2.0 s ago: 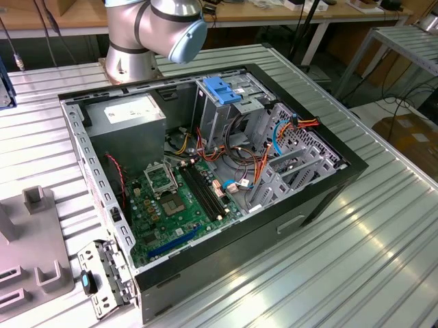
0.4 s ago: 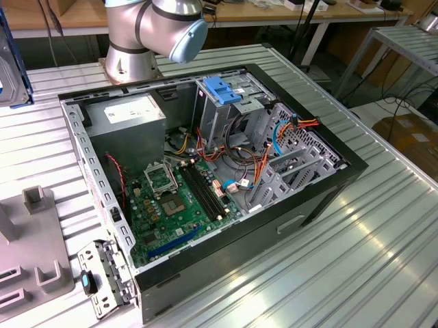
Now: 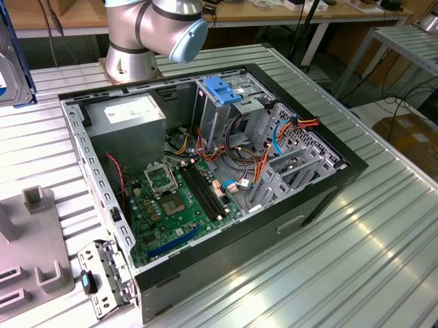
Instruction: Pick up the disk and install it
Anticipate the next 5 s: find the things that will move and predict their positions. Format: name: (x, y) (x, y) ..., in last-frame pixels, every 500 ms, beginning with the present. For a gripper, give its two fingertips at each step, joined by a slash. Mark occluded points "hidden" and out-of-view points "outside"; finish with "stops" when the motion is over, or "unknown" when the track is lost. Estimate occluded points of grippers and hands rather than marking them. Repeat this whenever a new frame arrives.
hard disk in blue caddy: (4, 56) (5, 54) (6, 51) (7, 49) (8, 48) (10, 47) (11, 46) (13, 45) (17, 44) (20, 44) (24, 43)

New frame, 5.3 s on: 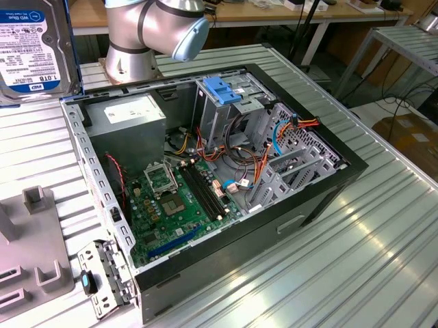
hard disk in blue caddy: (26, 43) (30, 43) (33, 42) (37, 42) (40, 41) (44, 41) (48, 40) (51, 40) (55, 39) (59, 39) (63, 38)
gripper: outside outside outside outside outside/(2, 23) (5, 10)/(7, 22) (9, 10)/(12, 22) (14, 10)/(17, 22) (19, 10)/(22, 21) (24, 9)/(27, 21) (29, 9)/(33, 21)

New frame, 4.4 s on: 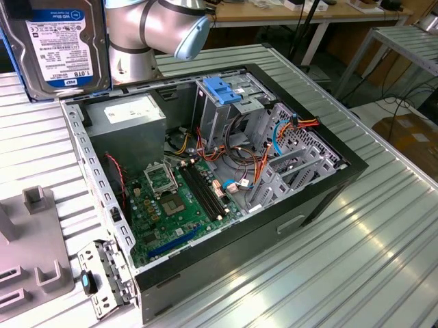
hard disk in blue caddy: (58, 39) (62, 39) (66, 38) (70, 38) (74, 38) (78, 38) (82, 37) (86, 37) (90, 36) (94, 36) (99, 36)
gripper: (22, 9)/(26, 21) (28, 9)/(32, 21) (33, 9)/(37, 21) (37, 9)/(41, 20) (42, 9)/(46, 20) (47, 8)/(51, 20) (52, 8)/(57, 19) (57, 8)/(62, 19) (61, 8)/(66, 19) (65, 8)/(70, 19) (71, 7)/(76, 18)

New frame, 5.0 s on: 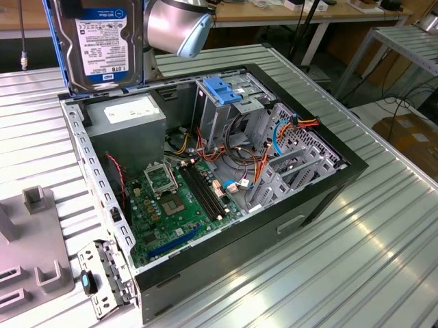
hard disk in blue caddy: (99, 36) (102, 36) (106, 35) (109, 35) (113, 35) (117, 34) (122, 34) (125, 34) (136, 34) (149, 33) (149, 33)
gripper: (71, 7)/(76, 18) (75, 7)/(80, 18) (79, 7)/(85, 18) (83, 7)/(89, 18) (88, 7)/(94, 18) (92, 7)/(98, 17) (97, 7)/(103, 17) (101, 7)/(107, 17) (104, 7)/(111, 17) (127, 6)/(134, 16) (127, 6)/(134, 16)

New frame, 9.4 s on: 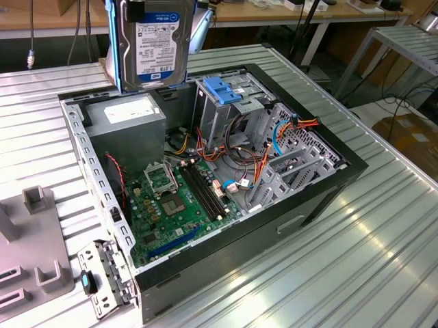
hard disk in blue caddy: (153, 38) (153, 39) (154, 39) (154, 39) (155, 40) (156, 40) (157, 41) (157, 41) (158, 43) stops

